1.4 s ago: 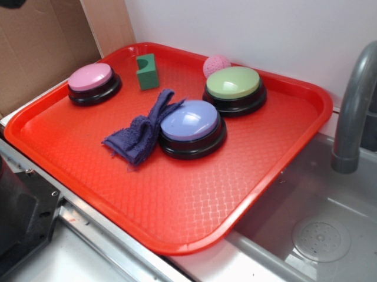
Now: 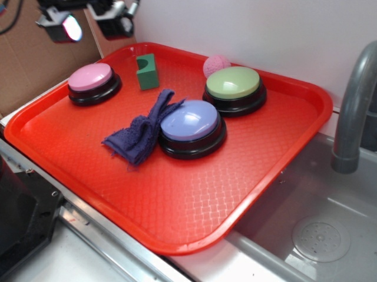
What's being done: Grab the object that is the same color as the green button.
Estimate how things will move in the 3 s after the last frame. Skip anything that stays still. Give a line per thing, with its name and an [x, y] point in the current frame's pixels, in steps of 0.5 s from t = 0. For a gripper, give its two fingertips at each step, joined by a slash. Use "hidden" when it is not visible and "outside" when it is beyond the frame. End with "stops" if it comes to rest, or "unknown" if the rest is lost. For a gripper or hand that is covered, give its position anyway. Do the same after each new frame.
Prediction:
robot's right gripper: [79, 40]/[121, 35] [95, 59]/[135, 52] [117, 59]/[155, 53] [142, 63]/[177, 59] [148, 76]/[173, 74] [147, 78]/[168, 76] [146, 68]/[167, 70]

